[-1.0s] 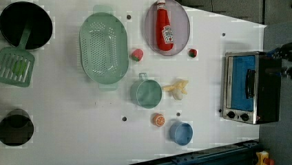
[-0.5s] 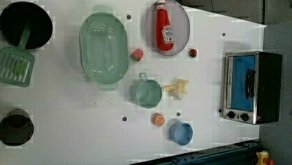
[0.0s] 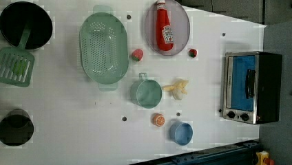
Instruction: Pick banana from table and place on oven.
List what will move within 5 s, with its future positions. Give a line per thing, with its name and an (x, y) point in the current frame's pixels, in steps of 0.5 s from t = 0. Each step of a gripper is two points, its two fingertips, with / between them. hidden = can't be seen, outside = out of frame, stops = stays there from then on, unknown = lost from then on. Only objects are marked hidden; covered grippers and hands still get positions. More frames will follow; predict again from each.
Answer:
peeled toy banana: (177, 89) (177, 89) (177, 89) (177, 89) (180, 89) (199, 84) (218, 79) (239, 83) (261, 87) (282, 92) (286, 96)
black robot gripper: outside (212, 85)/(225, 101) (189, 84)/(201, 97) (179, 85)/(190, 96) (171, 91)/(179, 95) (190, 87)/(196, 90) (208, 83)/(214, 85) (230, 86)/(236, 88) (253, 90)/(258, 92) (275, 94)/(280, 97) (281, 100)/(285, 102)

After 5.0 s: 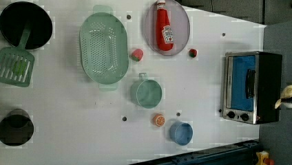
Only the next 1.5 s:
peeled toy banana: (287, 96) (280, 90) stops
black robot gripper: (281, 100)/(286, 102) (283, 89)/(288, 92) (282, 86)/(291, 97) outside

